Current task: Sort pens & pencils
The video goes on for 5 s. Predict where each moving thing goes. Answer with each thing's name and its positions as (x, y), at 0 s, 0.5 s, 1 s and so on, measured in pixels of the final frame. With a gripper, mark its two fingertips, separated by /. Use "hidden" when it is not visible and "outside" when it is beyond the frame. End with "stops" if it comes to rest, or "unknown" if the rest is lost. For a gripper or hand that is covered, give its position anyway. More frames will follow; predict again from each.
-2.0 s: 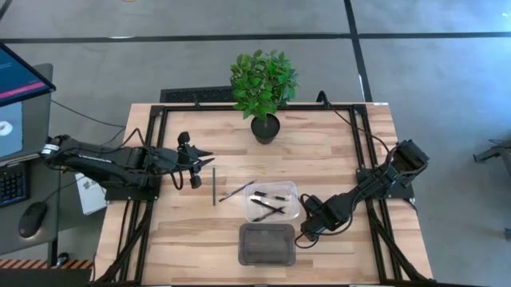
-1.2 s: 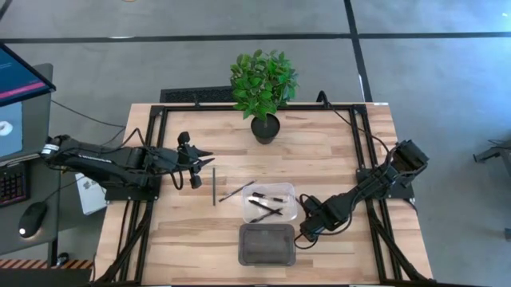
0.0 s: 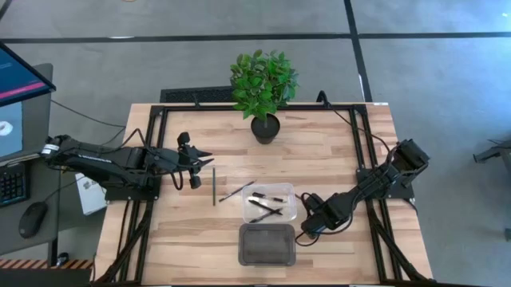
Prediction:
clear plastic container: (270, 203) (270, 203) (270, 203) (270, 203) (270, 203) (270, 203) (270, 203) (268, 202) (265, 200) (261, 198) (256, 196)
dark red pencil: (307, 205) (307, 205) (308, 204) (308, 204) (307, 204) (306, 203) (304, 201) (299, 193) (293, 184) (288, 172) (283, 159)
black and clear pen: (269, 198) (269, 198) (269, 198) (269, 198) (269, 198) (269, 198) (269, 198) (267, 197) (263, 195) (258, 193) (253, 191)
black pen: (265, 207) (265, 207) (265, 207) (265, 207) (265, 207) (265, 207) (265, 207) (263, 206) (260, 205) (257, 203) (253, 201)
black pen: (266, 215) (266, 215) (266, 215) (266, 215) (266, 215) (266, 215) (266, 215) (264, 215) (262, 214) (259, 211) (256, 209)
robot's right gripper: (318, 218)/(319, 217) (321, 217)/(322, 215) (325, 215)/(329, 210) (322, 219)/(329, 209) (317, 216)/(322, 208) (318, 214)/(321, 210) (316, 205)/(317, 204) (312, 198)/(313, 197) (304, 186)/(305, 185) (295, 174)/(297, 172) (293, 170)/(294, 168)

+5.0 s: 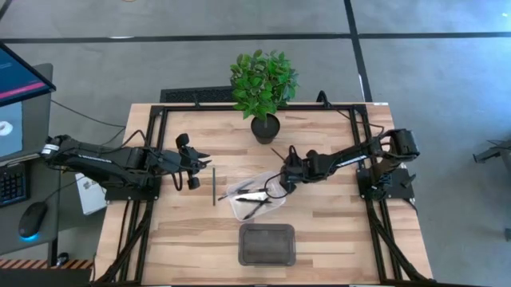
robot's left gripper: (211, 156)/(212, 160) (211, 156)/(212, 160) (211, 156)/(212, 160) (211, 155)/(212, 160) (210, 153)/(212, 159) (212, 157)/(214, 169) (227, 145)/(227, 156) (248, 142)/(246, 151) (250, 138)/(250, 146) (254, 146)/(253, 154) (260, 146)/(258, 154)

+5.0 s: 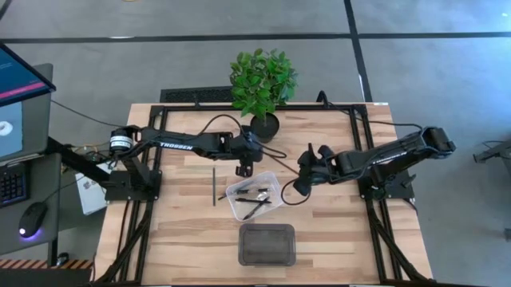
clear plastic container: (256, 196) (256, 196) (258, 199) (259, 203) (259, 210) (259, 217) stops
dark grey container: (267, 245) (267, 245) (267, 245) (267, 247) (269, 252) (271, 256) stops
black and clear pen: (253, 191) (253, 191) (255, 196) (256, 201) (257, 209) (257, 214) stops
black pen: (253, 201) (253, 201) (254, 203) (254, 206) (254, 214) (255, 219) stops
black pen: (256, 209) (256, 209) (256, 211) (256, 215) (256, 223) (257, 228) stops
robot's left gripper: (260, 146)/(258, 154) (261, 146)/(260, 154) (261, 151)/(259, 159) (263, 159)/(262, 167) (266, 169)/(264, 177) (268, 180)/(265, 187) (271, 186)/(268, 193) (270, 169)/(267, 177) (271, 162)/(268, 169) (271, 159)/(268, 166) (276, 155)/(273, 161)
robot's right gripper: (300, 168)/(302, 166) (300, 164)/(302, 163) (301, 164)/(302, 163) (302, 164)/(303, 163) (302, 164)/(303, 163) (302, 164)/(303, 163) (302, 164)/(303, 163) (303, 164)/(304, 163) (306, 164)/(307, 162) stops

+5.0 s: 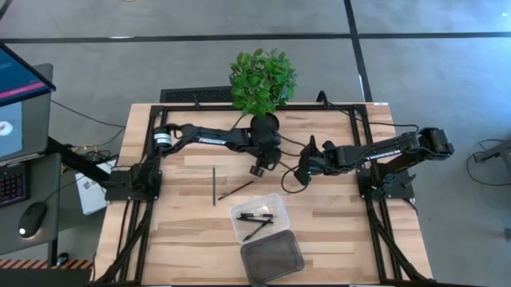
robot's right gripper: (305, 160)/(306, 159) (304, 162)/(305, 161) (302, 162)/(304, 161) (302, 162)/(304, 161) (303, 163)/(304, 161) (303, 164)/(304, 163) (303, 164)/(304, 162) (302, 165)/(304, 164) (302, 169)/(303, 167) (300, 173)/(301, 171) (300, 169)/(301, 167)

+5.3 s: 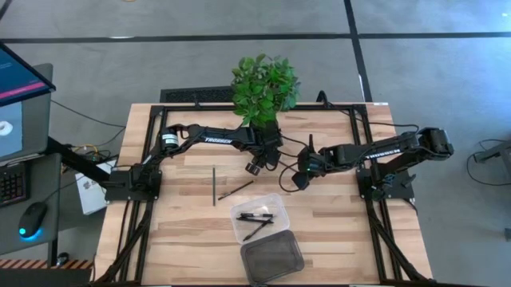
potted plant: (265, 97) (265, 97) (264, 97) (264, 97) (264, 97) (264, 97) (260, 97) (258, 97) stops
dark red pencil: (286, 166) (286, 166) (285, 166) (285, 166) (285, 166) (284, 166) (284, 166) (283, 167) (281, 170) (278, 172) (278, 174)
robot's left gripper: (268, 159)/(264, 165) (268, 159)/(264, 165) (268, 159)/(264, 165) (268, 159)/(264, 165) (268, 159)/(264, 165) (268, 158)/(264, 165) (269, 157)/(265, 163) (268, 164)/(264, 170) (267, 172)/(262, 179) (263, 162)/(258, 170) (258, 155)/(253, 164)
robot's right gripper: (300, 171)/(303, 168) (298, 174)/(305, 167) (296, 178)/(300, 173) (298, 179)/(299, 177) (299, 180)/(300, 178) (300, 180)/(300, 179) (300, 180)/(300, 179) (299, 180)/(300, 179) (296, 182)/(296, 182) (295, 184)/(295, 183) (295, 188)/(296, 187)

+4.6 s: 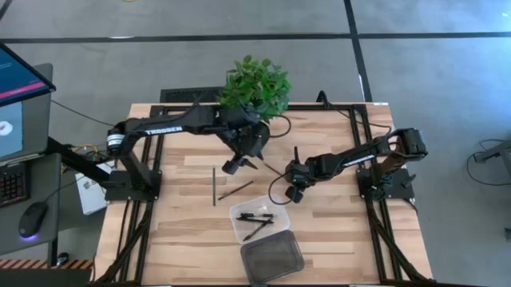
dark red pencil: (278, 173) (278, 174) (269, 177) (257, 175) (251, 176) stops
robot's left gripper: (262, 161)/(257, 169) (258, 155)/(253, 163) (244, 154)/(240, 162) (230, 157)/(227, 165) (227, 153)/(226, 160) (226, 160)/(225, 167) (228, 159)/(227, 166) (231, 163)/(229, 174) (230, 167)/(227, 178) (232, 163)/(230, 174) (233, 168)/(231, 176)
robot's right gripper: (295, 185)/(296, 184) (295, 188)/(296, 187) (288, 188)/(289, 187) (277, 181)/(277, 181) (267, 185)/(267, 185) stops

